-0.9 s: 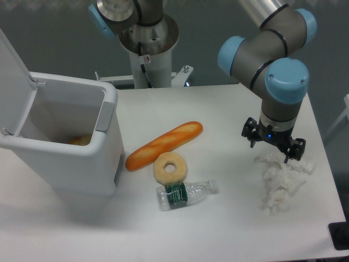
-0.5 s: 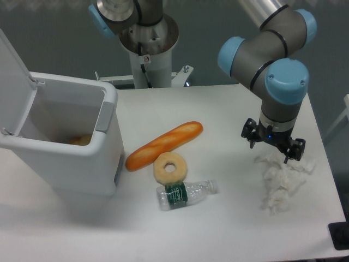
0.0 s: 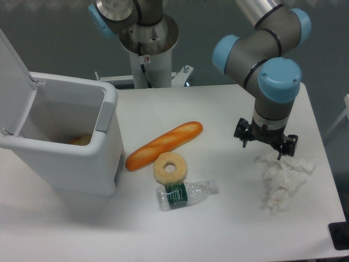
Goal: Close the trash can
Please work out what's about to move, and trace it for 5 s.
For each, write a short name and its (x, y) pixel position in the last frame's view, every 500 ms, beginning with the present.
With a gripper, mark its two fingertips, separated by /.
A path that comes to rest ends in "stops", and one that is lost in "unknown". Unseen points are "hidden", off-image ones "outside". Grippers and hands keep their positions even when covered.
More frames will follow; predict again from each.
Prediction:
gripper: (278, 156)/(246, 145) (268, 142)/(234, 133) (224, 124)/(186, 120) (170, 92)/(127, 90) (101, 70)/(57, 60) (58, 54)/(13, 35) (38, 38)/outside (27, 39)/outside (24, 50)/outside (27, 54)/outside (39, 61)/outside

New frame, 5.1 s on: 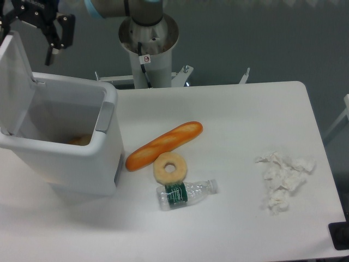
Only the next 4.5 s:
white trash can lid: (14, 85) (21, 90) (31, 97) (41, 103) (47, 107) (50, 109) (53, 110) stops
gripper: (45, 62)/(1, 44) (74, 68)/(29, 53) (89, 80)/(44, 66) (106, 97)/(63, 88) (117, 107)/(75, 100) (119, 113)/(79, 106) (128, 118)/(88, 113) (130, 122)/(91, 117) (132, 123)/(93, 118) (149, 116)/(106, 113)

